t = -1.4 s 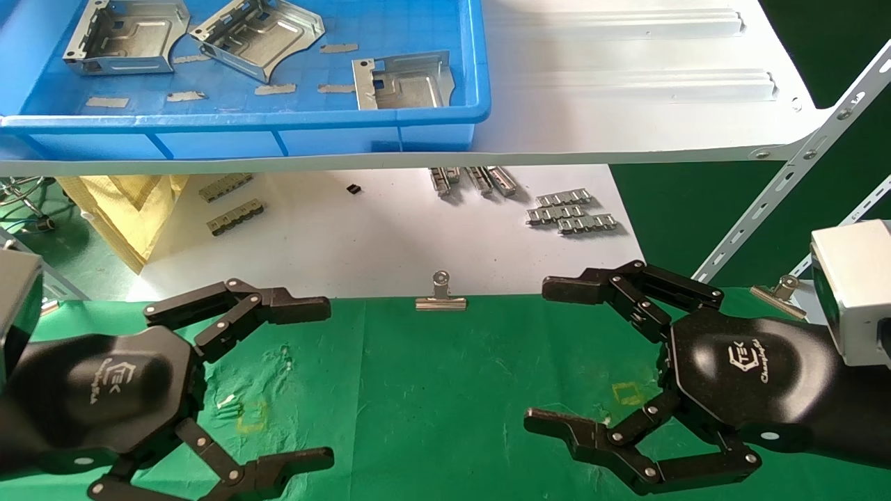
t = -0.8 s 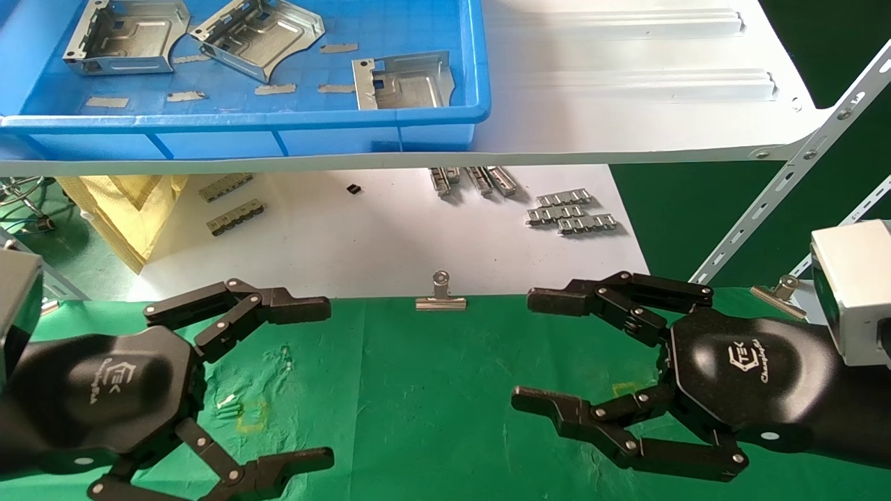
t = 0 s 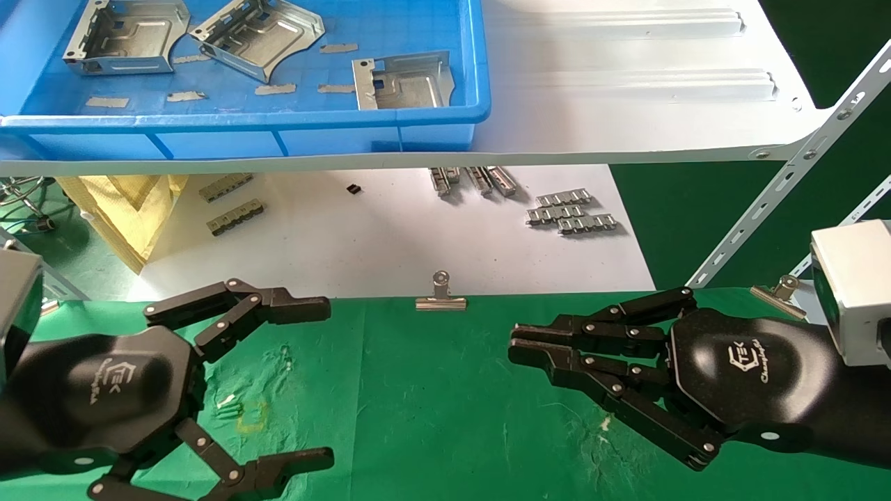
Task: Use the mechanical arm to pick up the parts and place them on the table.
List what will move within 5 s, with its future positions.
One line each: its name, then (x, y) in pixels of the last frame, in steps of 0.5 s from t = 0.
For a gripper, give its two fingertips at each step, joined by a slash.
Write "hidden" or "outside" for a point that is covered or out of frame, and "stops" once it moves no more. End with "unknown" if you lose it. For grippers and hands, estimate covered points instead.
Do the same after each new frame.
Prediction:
silver metal bracket: (258, 36) (258, 36) (258, 36) (258, 36) (252, 26) (246, 13) (245, 17) (269, 90) (259, 219) (250, 347) (242, 443)
robot's left gripper: (299, 463)/(304, 340) (327, 222)/(301, 147) outside (276, 23)/outside (272, 38)/(233, 11) (246, 30)/(227, 18) outside (267, 39)/(262, 29) (237, 198)/(235, 186) (243, 366)/(244, 355) (258, 409)/(260, 399)
robot's right gripper: (472, 364)/(476, 336) (473, 353)/(474, 346) (473, 353)/(474, 346) (473, 353)/(474, 346) (473, 353)/(474, 346) (473, 353)/(474, 346) (472, 366)/(477, 334) (479, 398)/(490, 310) (488, 418)/(502, 298) stops

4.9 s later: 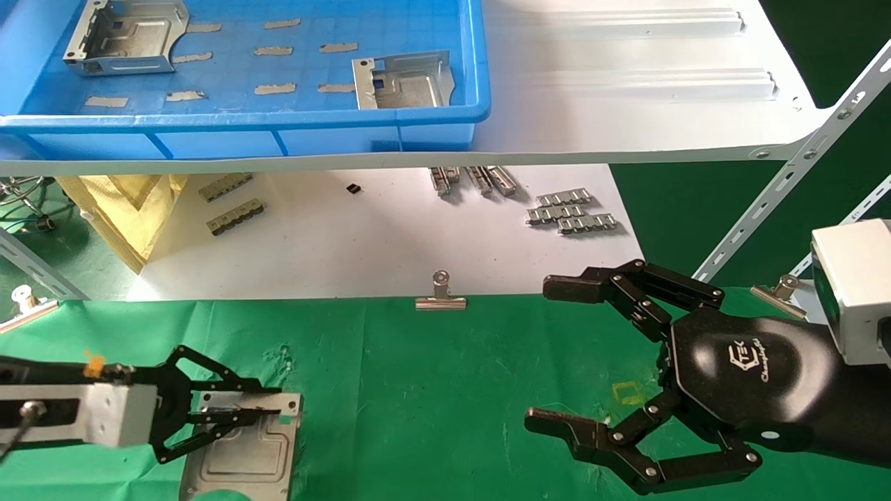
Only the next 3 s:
silver metal bracket: (242, 449) (240, 427) (248, 413) stops
robot's left gripper: (257, 408)/(259, 398) (257, 403)/(259, 394) (260, 390)/(261, 377) (257, 366)/(248, 337) (258, 369)/(241, 322) (276, 365)/(260, 307) (289, 368)/(278, 298)

